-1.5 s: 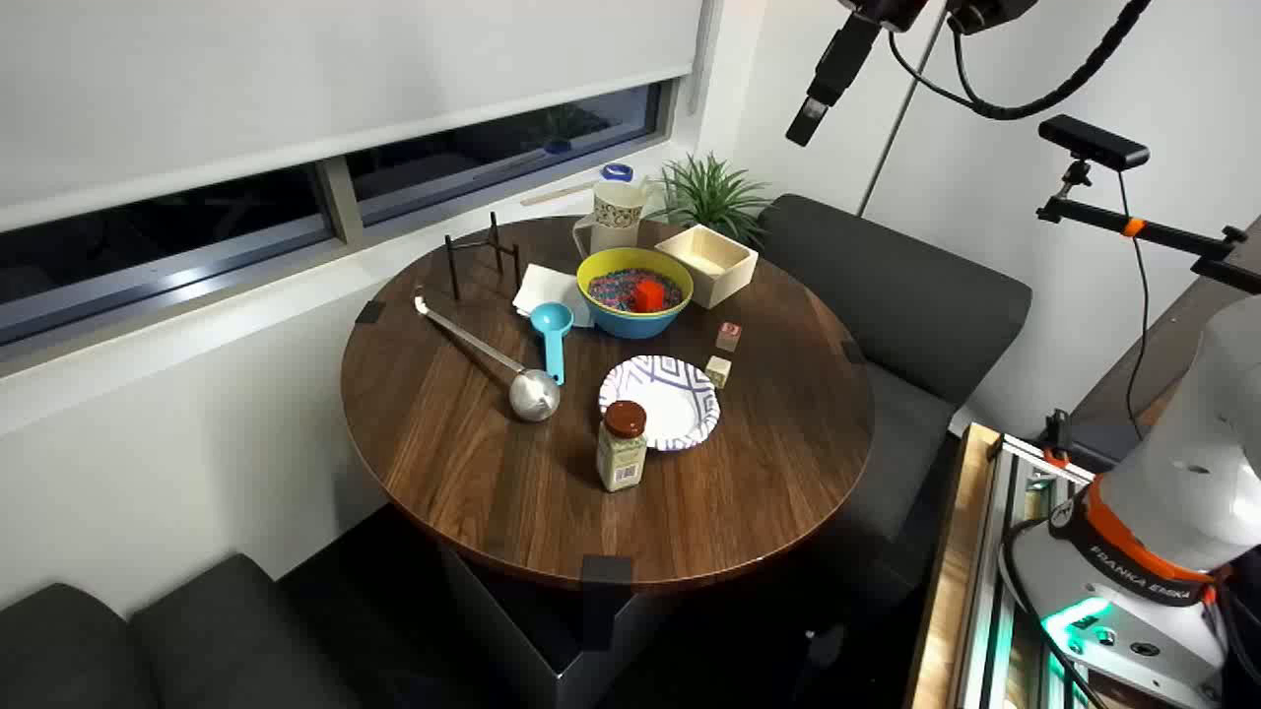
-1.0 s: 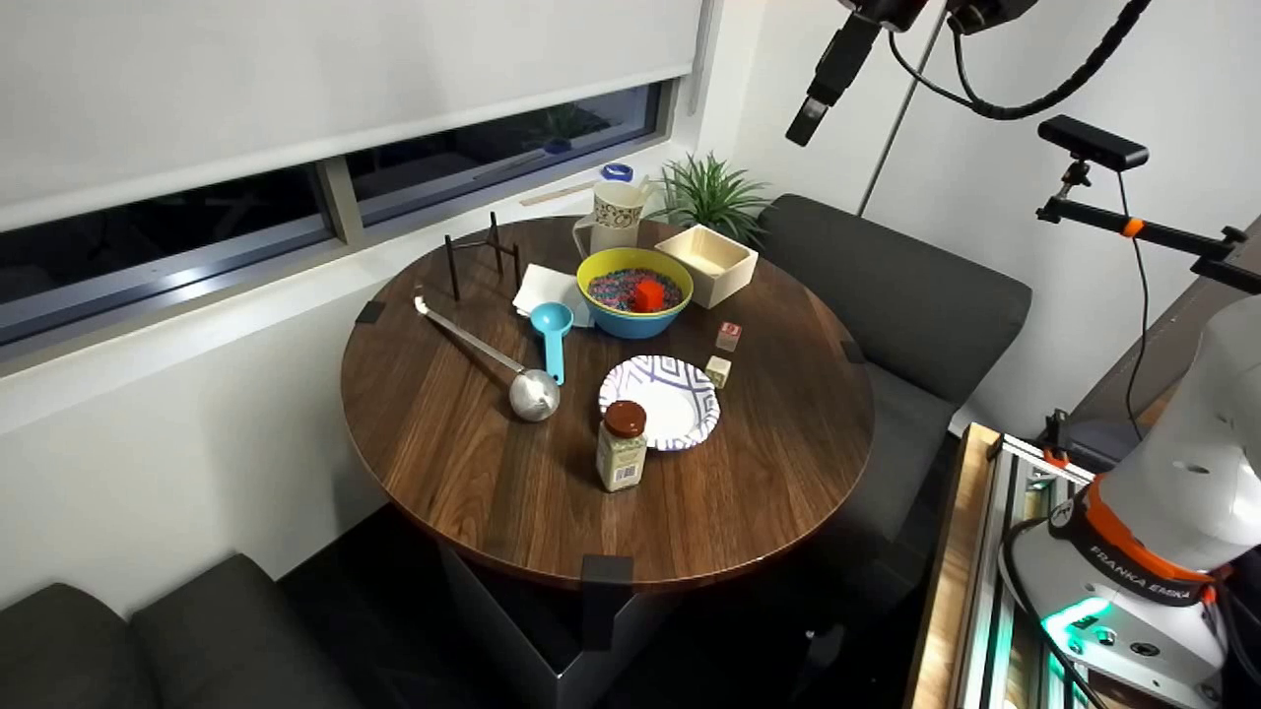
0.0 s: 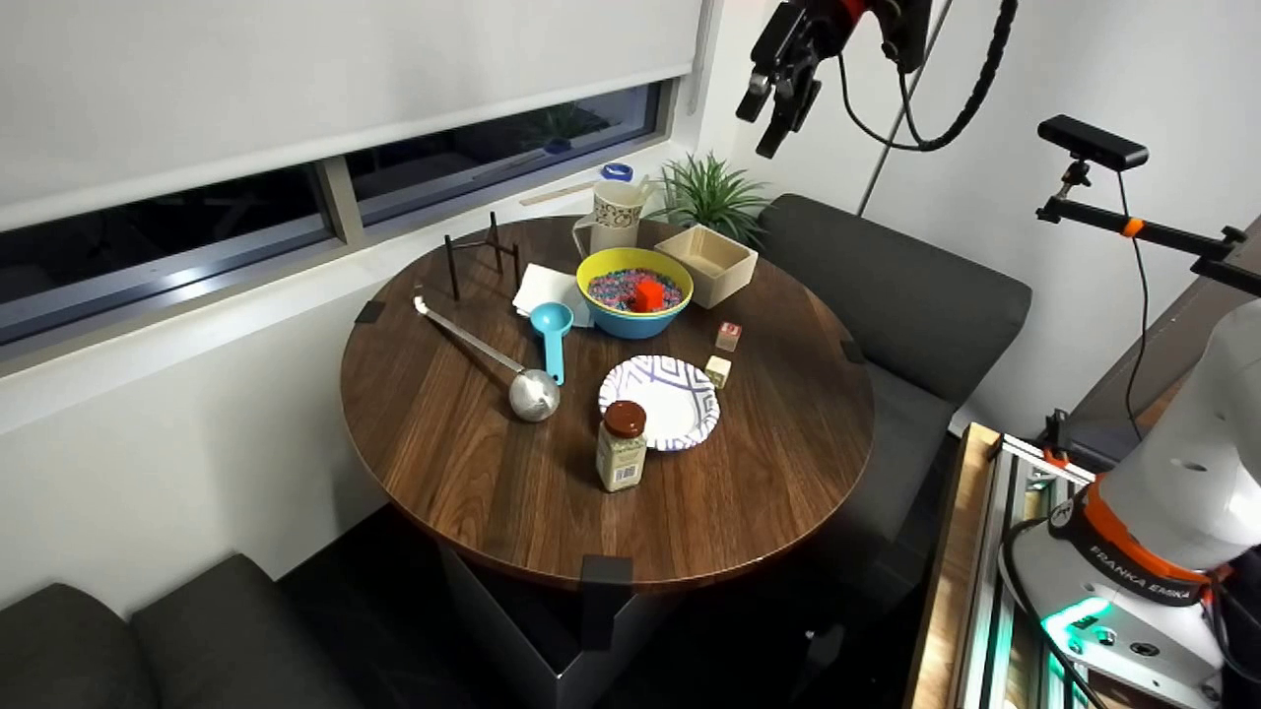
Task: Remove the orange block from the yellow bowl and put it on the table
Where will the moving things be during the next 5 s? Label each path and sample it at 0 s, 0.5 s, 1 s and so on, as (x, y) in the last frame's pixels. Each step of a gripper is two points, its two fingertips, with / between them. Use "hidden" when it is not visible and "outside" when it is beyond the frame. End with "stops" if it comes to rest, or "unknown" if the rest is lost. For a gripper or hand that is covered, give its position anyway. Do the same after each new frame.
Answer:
gripper: (763, 157)/(746, 125) (713, 189)/(668, 165) (712, 223)/(668, 208) (703, 243)/(660, 243) (691, 257)/(646, 264) (683, 270)/(637, 283) (674, 276)/(628, 290) (665, 288)/(630, 298) (663, 297)/(636, 305) (660, 300)/(644, 306) (663, 289)/(646, 294)

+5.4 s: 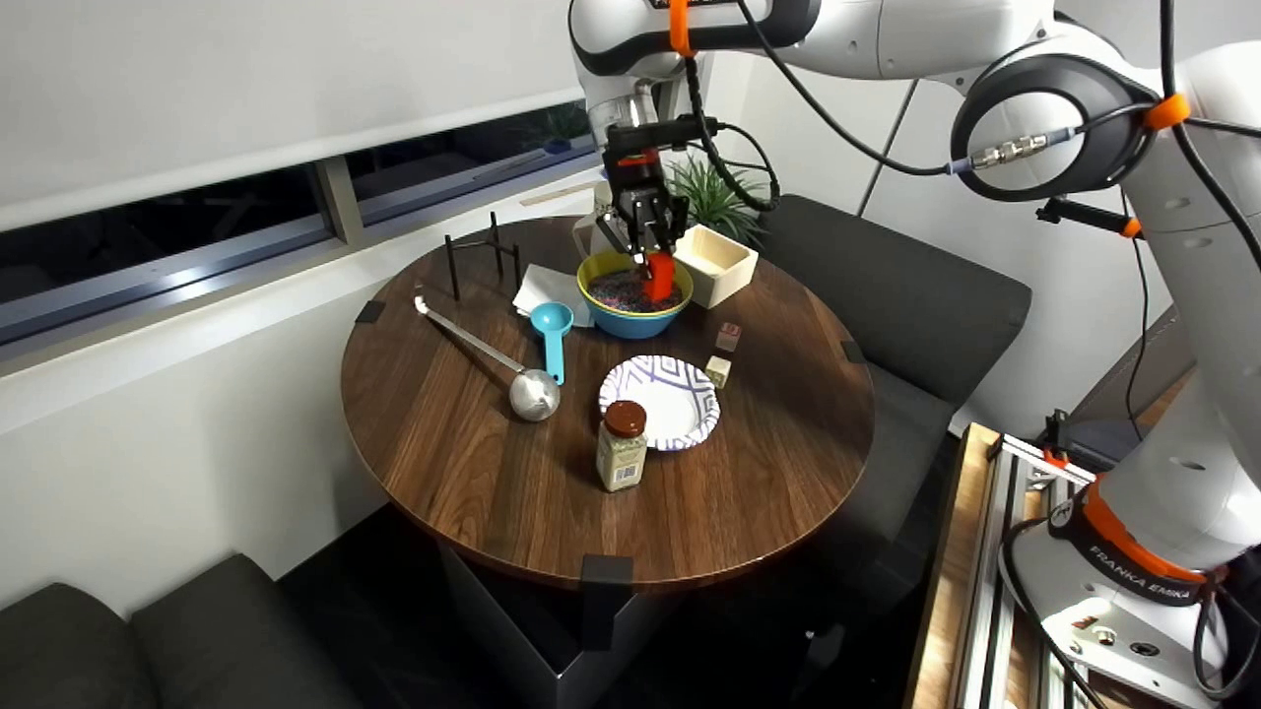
orange block: (656, 278) (656, 263) (663, 222) (671, 175) (686, 172) (694, 186) (699, 215) (708, 245) (723, 274) (738, 302) (744, 331)
gripper: (671, 273)/(653, 279) (673, 262)/(652, 268) (686, 217)/(664, 226) (686, 170)/(662, 178) (696, 170)/(673, 179) (712, 175)/(687, 185) (712, 218)/(687, 224) (701, 285)/(677, 284) (765, 333)/(741, 331) (771, 326)/(748, 324) (767, 318)/(745, 317)

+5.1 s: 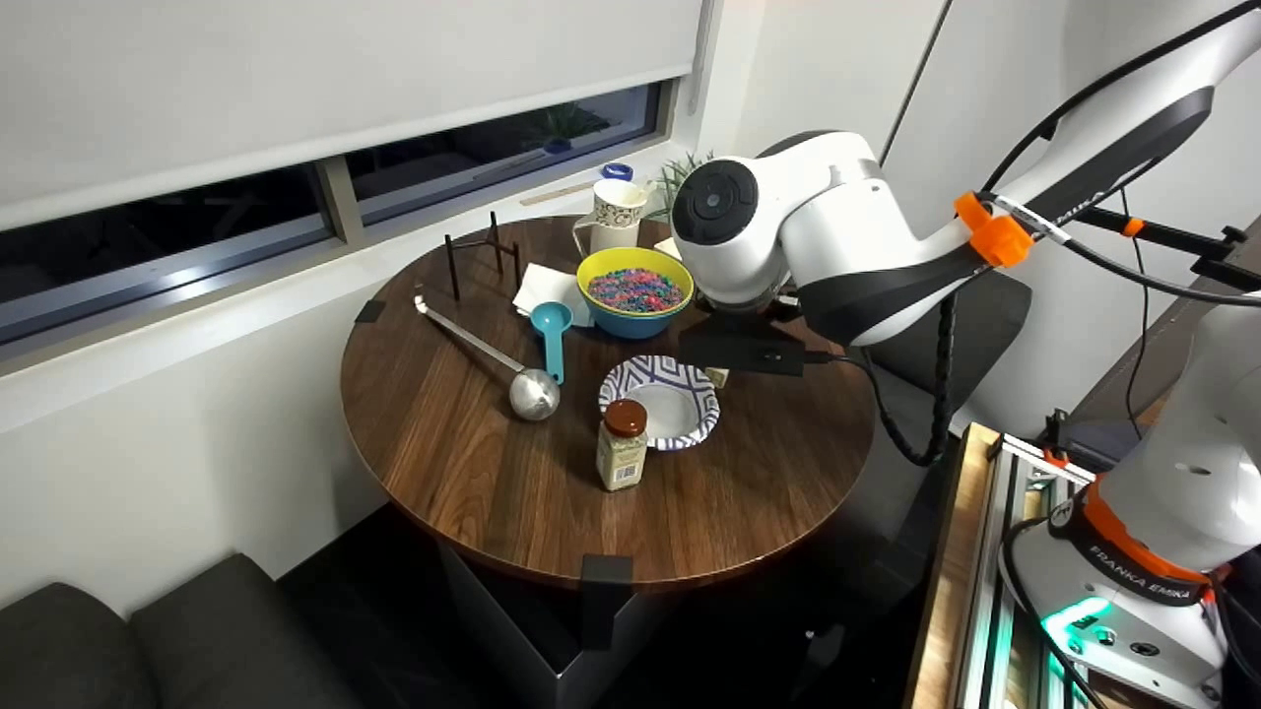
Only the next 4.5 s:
orange block: (745, 335) (738, 349) (733, 358) stops
gripper: (764, 318)/(742, 316) (744, 322)/(723, 321) (733, 331)/(712, 331) (734, 337)/(713, 337) (737, 338)/(716, 338) (743, 336)/(722, 336) (750, 333)/(707, 333) (766, 326)/(706, 328) (779, 306)/(713, 310) (772, 241)/(712, 234)

